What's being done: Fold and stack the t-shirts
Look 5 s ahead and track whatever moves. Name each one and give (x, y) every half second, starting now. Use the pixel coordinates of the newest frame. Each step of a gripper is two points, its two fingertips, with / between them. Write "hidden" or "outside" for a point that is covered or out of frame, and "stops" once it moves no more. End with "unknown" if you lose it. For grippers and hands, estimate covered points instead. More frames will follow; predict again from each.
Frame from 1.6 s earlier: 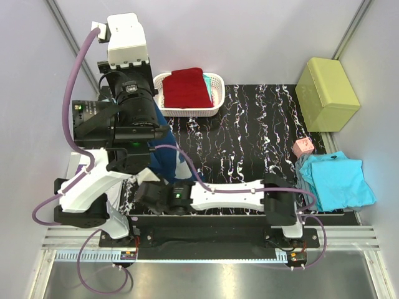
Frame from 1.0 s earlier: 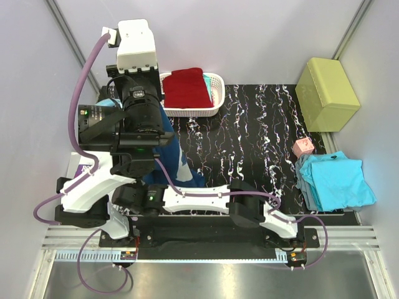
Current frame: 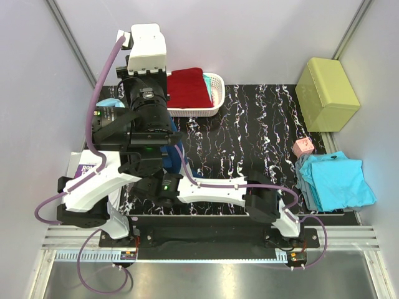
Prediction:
dark blue t-shirt: (166, 151) (165, 150) (164, 149) (167, 148) (187, 146) (201, 144) (210, 144) (211, 147) (212, 150) (211, 149) (209, 134)
robot's left gripper: (141, 70)/(141, 70) (141, 70)/(141, 70) (139, 70)/(139, 70) (136, 72)/(136, 72) (120, 74)/(120, 74) (141, 87)/(141, 87) (164, 93)/(164, 93) (161, 115)/(161, 115) (168, 150)/(168, 150) (164, 149)/(164, 149) (137, 117)/(137, 117)
robot's right gripper: (157, 188)/(167, 178) (156, 189)/(163, 182) (161, 182)/(165, 178) (168, 181)/(168, 181) (216, 128)/(216, 128) (257, 110)/(257, 110) (253, 111)/(253, 111) (244, 113)/(244, 113) (242, 104)/(242, 104) (240, 105)/(240, 105) (263, 104)/(263, 104)

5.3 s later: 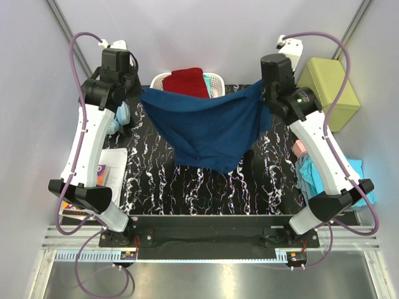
dark blue t-shirt: (207, 126) (208, 109) (208, 110) (208, 124) (207, 136) (205, 138) (205, 120) (210, 102) (207, 108) (203, 114) (205, 120)
robot's left gripper: (137, 89)/(137, 89) (138, 73)/(138, 73) (118, 77)/(118, 77) (119, 97)/(119, 97) (98, 111)/(98, 111) (120, 91)/(120, 91) (133, 78)/(133, 78) (133, 66)/(133, 66) (129, 54)/(129, 54) (127, 65)/(127, 65) (136, 95)/(136, 95)
robot's right gripper: (275, 81)/(275, 81) (279, 67)/(279, 67) (292, 59)/(292, 59) (310, 77)/(310, 77) (317, 93)/(317, 93) (303, 84)/(303, 84) (281, 68)/(281, 68) (268, 62)/(268, 62) (258, 50)/(258, 50) (265, 39)/(265, 39) (252, 53)/(252, 53)

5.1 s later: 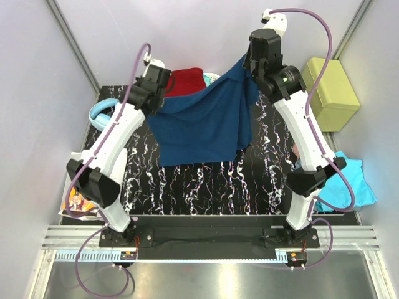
dark blue t-shirt: (206, 121) (207, 123) (206, 129) (207, 116) (209, 103) (214, 128) (206, 138) (203, 153) (206, 136) (206, 110) (204, 114)
robot's left gripper: (138, 101)/(138, 101) (144, 105)/(144, 105) (161, 104)/(161, 104) (177, 83)/(177, 83) (157, 62)/(157, 62) (166, 104)/(166, 104) (125, 115)/(125, 115) (119, 145)/(119, 145) (121, 98)/(121, 98) (132, 65)/(132, 65) (130, 71)/(130, 71)
robot's right gripper: (253, 54)/(253, 54) (261, 64)/(261, 64) (250, 78)/(250, 78) (243, 69)/(243, 69) (258, 50)/(258, 50) (263, 90)/(263, 90) (284, 113)/(284, 113) (294, 124)/(294, 124) (288, 96)/(288, 96) (275, 59)/(275, 59) (284, 79)/(284, 79)

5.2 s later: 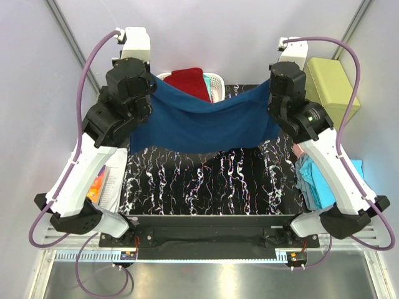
dark blue t-shirt: (203, 118) (209, 100) (212, 103) (213, 140) (216, 157) (219, 168) stops
robot's left gripper: (130, 67)/(130, 67) (140, 52)/(140, 52) (142, 64)/(142, 64) (137, 136)/(137, 136) (137, 159)/(137, 159) (139, 172)/(149, 171) (138, 159)/(155, 159) (149, 141)/(154, 140) (148, 154)/(156, 152) (150, 162)/(158, 161) (150, 163)/(157, 162)
robot's right gripper: (285, 75)/(285, 75) (276, 49)/(276, 49) (279, 70)/(279, 70) (283, 135)/(283, 135) (289, 162)/(289, 162) (286, 163)/(295, 167) (276, 147)/(295, 152) (256, 131)/(270, 133) (261, 134)/(276, 137) (262, 139)/(277, 141) (263, 142)/(278, 145)

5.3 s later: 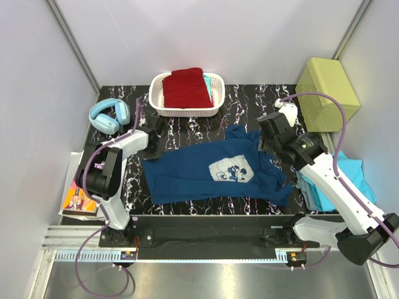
dark blue t-shirt: (219, 170) (219, 170) (219, 170) (219, 170) (219, 168) (219, 161) stops
robot's left gripper: (153, 161)/(153, 161) (144, 155)/(156, 154) (147, 156)/(156, 155) (152, 158)/(154, 158) (153, 150)/(153, 150) (156, 119)/(156, 119) (156, 131)/(156, 131) stops
robot's right gripper: (263, 142)/(278, 145) (262, 143)/(277, 146) (262, 143)/(277, 145) (262, 143)/(277, 145) (260, 143)/(275, 145) (254, 130)/(268, 133) (247, 122)/(259, 125) (243, 123)/(253, 125) (241, 117)/(250, 119) (243, 126)/(250, 128) (249, 127)/(249, 127)

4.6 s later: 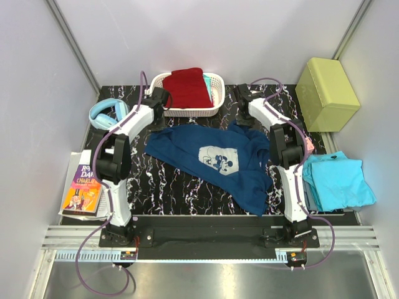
dark blue t-shirt: (219, 160) (219, 160) (219, 160) (219, 160) (219, 160) (219, 160) (219, 160) (221, 157) (231, 143) stops
robot's left gripper: (156, 133)/(156, 133) (156, 133)/(156, 133) (156, 134)/(158, 133) (156, 139)/(161, 139) (161, 134)/(167, 134) (165, 138)/(171, 138) (166, 145)/(172, 144) (167, 147)/(173, 147) (168, 149)/(174, 149) (164, 147)/(180, 148) (160, 157)/(181, 155)
robot's right gripper: (244, 127)/(249, 128) (250, 126)/(250, 126) (252, 115)/(259, 117) (256, 122)/(264, 125) (255, 128)/(264, 131) (253, 136)/(262, 138) (256, 137)/(256, 137) (265, 123)/(265, 123) (273, 104)/(273, 104) (266, 100)/(280, 106) (244, 119)/(256, 121)

